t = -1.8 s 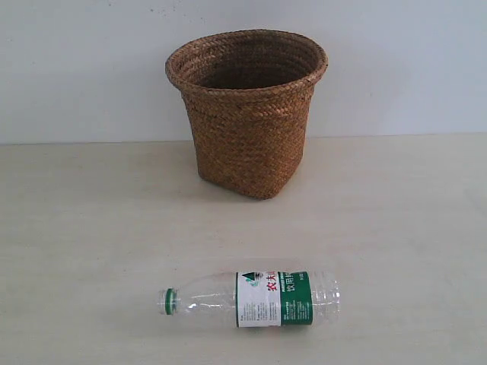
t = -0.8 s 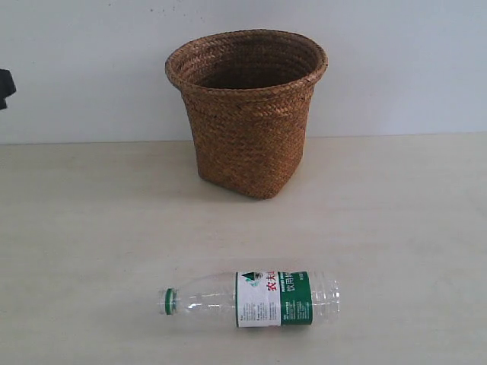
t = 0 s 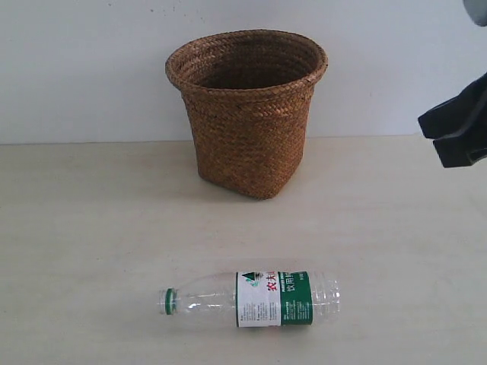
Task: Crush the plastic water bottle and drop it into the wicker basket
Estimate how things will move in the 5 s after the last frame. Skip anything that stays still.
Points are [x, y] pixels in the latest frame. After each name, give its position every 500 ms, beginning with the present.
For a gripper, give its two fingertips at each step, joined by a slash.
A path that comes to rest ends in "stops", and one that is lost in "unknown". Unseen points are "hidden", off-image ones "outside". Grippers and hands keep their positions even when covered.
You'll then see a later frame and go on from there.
robot's left gripper: outside [138, 207]/[145, 231] [162, 259]/[161, 313] [171, 277]/[168, 328] [172, 285]/[168, 334] [175, 298]/[172, 325] stops
robot's right gripper: [423, 129]/[423, 129] [340, 206]/[340, 206] [319, 239]/[319, 239] [316, 253]/[316, 253] [316, 252]/[316, 252] [314, 250]/[314, 250] [287, 267]/[287, 267] [281, 279]/[281, 279] [282, 298]/[282, 298] [281, 308]/[281, 308] [285, 295]/[285, 295]

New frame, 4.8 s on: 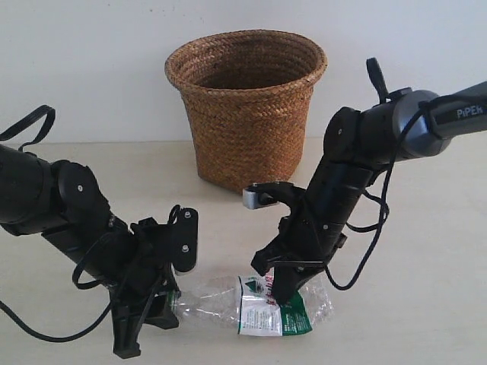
clear plastic water bottle: [250, 305] [253, 302] [252, 302] [251, 303] [249, 306] [246, 305] [249, 306] [251, 304] [251, 303] [264, 228] hidden
robot's left gripper: [175, 299]/[172, 326] [175, 299]/[172, 326] [175, 299]/[173, 326] [174, 300]/[171, 328] [173, 301]/[170, 328] [171, 301]/[168, 329] [172, 303]/[169, 331] [172, 304]/[169, 331] [172, 303]/[170, 331] [166, 250]/[158, 280] [174, 0]/[190, 55]
robot's right gripper: [280, 307]/[280, 307] [268, 256]/[268, 256] [237, 281]/[237, 281] [227, 296]/[227, 296] [226, 313]/[226, 313] [222, 312]/[222, 312] [228, 312]/[228, 312] [229, 302]/[229, 302] [246, 237]/[246, 237] [409, 234]/[409, 234] [399, 240]/[399, 240]

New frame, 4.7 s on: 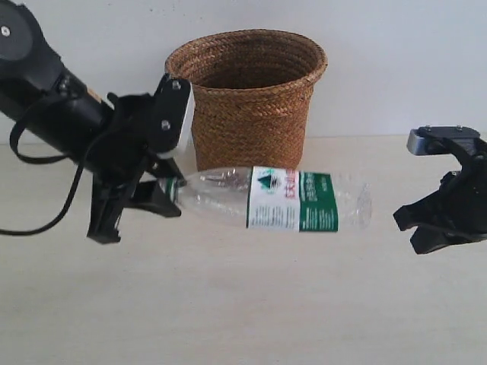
robot's left gripper: [183, 181]/[177, 208] [175, 6]/[199, 74] [162, 76]/[164, 83] [57, 109]/[59, 112] outside outside outside outside outside outside outside
robot's right gripper: [412, 249]/[412, 249] [393, 244]/[393, 244] [381, 221]/[381, 221] [469, 220]/[469, 220] outside outside outside outside stops

